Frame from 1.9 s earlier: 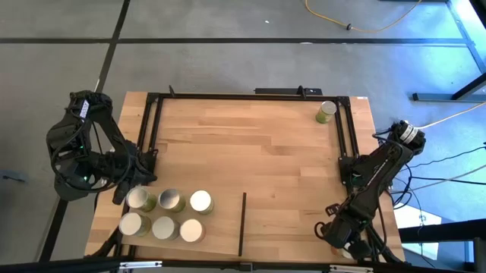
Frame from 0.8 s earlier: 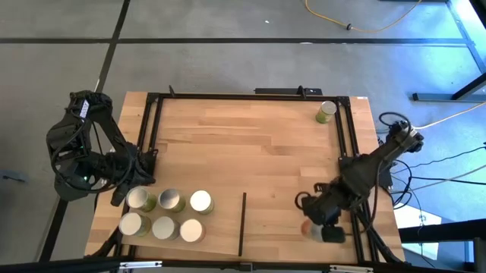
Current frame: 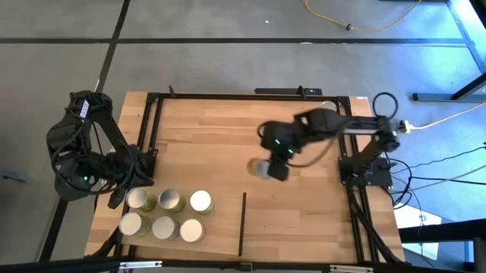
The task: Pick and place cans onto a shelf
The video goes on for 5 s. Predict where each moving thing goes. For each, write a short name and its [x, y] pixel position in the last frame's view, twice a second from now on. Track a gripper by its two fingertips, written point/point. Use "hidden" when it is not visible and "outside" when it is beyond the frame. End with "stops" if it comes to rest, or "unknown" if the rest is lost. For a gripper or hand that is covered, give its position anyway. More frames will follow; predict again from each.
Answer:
orange-red labelled can: [260, 168] [240, 165] [233, 183] [232, 194] [231, 159] [225, 161] [227, 158] [234, 159] [237, 163] stops
robot's left gripper: [154, 184]/[154, 184] [152, 187]/[152, 187] [152, 187]/[152, 187] [152, 187]/[152, 187] [152, 187]/[152, 187] [152, 187]/[152, 187] [152, 187]/[152, 187] [152, 187]/[152, 187] [152, 187]/[152, 187] [154, 184]/[154, 184] [168, 141]/[168, 141]
robot's right gripper: [270, 162]/[270, 162] [248, 157]/[248, 157] [242, 173]/[242, 173] [242, 184]/[242, 184] [240, 152]/[240, 152] [226, 155]/[226, 155] [235, 150]/[235, 150] [238, 152]/[238, 152] [240, 155]/[240, 154] [231, 149]/[232, 147] [239, 144]/[239, 143]

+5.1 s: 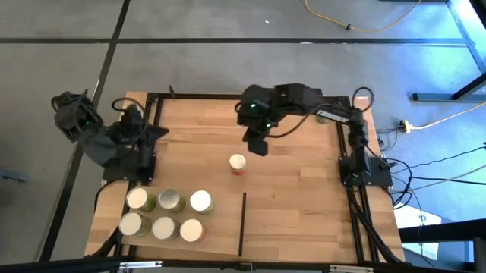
orange-red labelled can: [238, 164] [238, 164] [238, 164] [238, 164] [238, 164] [236, 160] [234, 154] [232, 147] [229, 166] [225, 201] [227, 221]
robot's left gripper: [170, 133]/[170, 133] [196, 127]/[197, 131] [225, 153]/[224, 156] [233, 159]/[231, 161] [234, 164]/[231, 166] [236, 165]/[234, 167] [235, 161]/[235, 162] [229, 149]/[229, 149] [222, 160]/[222, 160] [210, 201]/[210, 201] [219, 225]/[219, 225]
robot's right gripper: [243, 142]/[243, 142] [262, 123]/[262, 122] [272, 113]/[272, 113] [273, 114]/[273, 113] stops

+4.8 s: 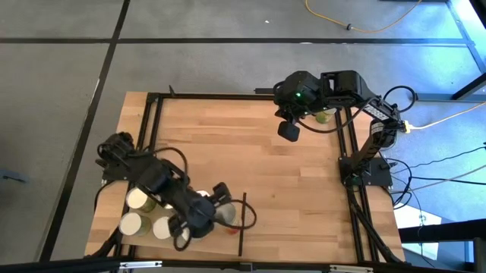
orange-red labelled can: [227, 218] [227, 228] [224, 230] stops
robot's left gripper: [215, 220]/[215, 220] [219, 230]/[219, 230] [215, 236]/[215, 236] [215, 236]/[214, 237] [216, 234]/[214, 237] [219, 227]/[217, 229] [214, 169]/[214, 172] [182, 118]/[182, 121] [160, 88]/[161, 90] [157, 83]/[158, 85] [157, 81]/[158, 84]
robot's right gripper: [276, 115]/[276, 115] [276, 115]/[276, 115] [275, 115]/[276, 115] [275, 115]/[276, 115] [275, 115]/[276, 115] [280, 112]/[280, 111] [309, 76]/[310, 76] [319, 83]/[320, 83] [319, 95]/[322, 94] [319, 104]/[323, 103] [322, 110]/[326, 109]

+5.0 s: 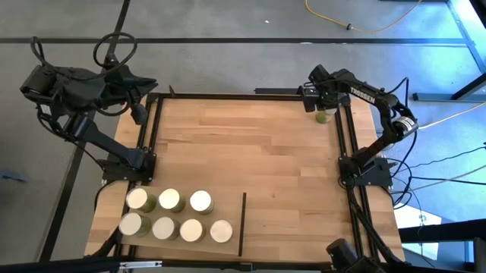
green labelled can: [326, 112] [327, 111] [322, 103] [296, 118] [271, 132] [249, 149] [243, 172] [236, 195] [234, 205] stops
robot's left gripper: [157, 81]/[158, 84] [157, 81]/[158, 84] [157, 81]/[158, 84] [157, 82]/[159, 84] [158, 84]/[160, 87] [161, 92]/[162, 95] [166, 97]/[167, 99] [174, 110]/[174, 112] stops
robot's right gripper: [322, 109]/[326, 109] [324, 111]/[324, 111] [318, 103]/[319, 103] [305, 96]/[305, 96] [273, 110]/[273, 110] [255, 153]/[255, 153] [244, 182]/[244, 182] [240, 198]/[240, 198] [242, 204]/[242, 204] stops

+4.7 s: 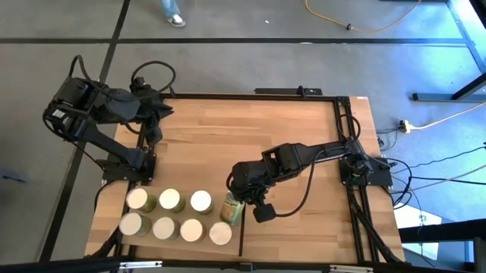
green labelled can: [233, 209] [232, 207] [232, 205] [231, 204] [232, 199] [231, 199] [229, 199] stops
robot's right gripper: [242, 204]/[242, 203] [242, 204]/[242, 204] [243, 204]/[242, 202] [241, 203]/[241, 203] [247, 203]/[246, 202] [246, 203]/[245, 202] [238, 199]/[237, 198] [227, 175]/[227, 175] [231, 189]/[231, 188] [229, 184]/[229, 184] [230, 191]/[230, 191]

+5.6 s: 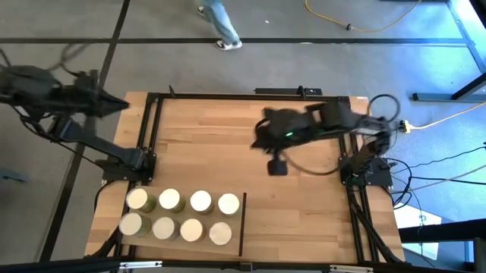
robot's left gripper: [135, 106]/[135, 107] [104, 101]/[104, 101] [106, 105]/[106, 105] [114, 117]/[114, 117] [143, 138]/[143, 138] [159, 150]/[159, 150] [166, 154]/[166, 154] [179, 163]/[179, 163] [186, 172]/[186, 172] stops
robot's right gripper: [250, 150]/[250, 150] [299, 128]/[299, 128] [328, 130]/[328, 130] [337, 126]/[337, 126] [324, 138]/[324, 138] [324, 141]/[324, 141] [322, 145]/[322, 145] [310, 158]/[310, 158] [307, 166]/[307, 166] [305, 168]/[305, 167] [304, 169]/[304, 168]

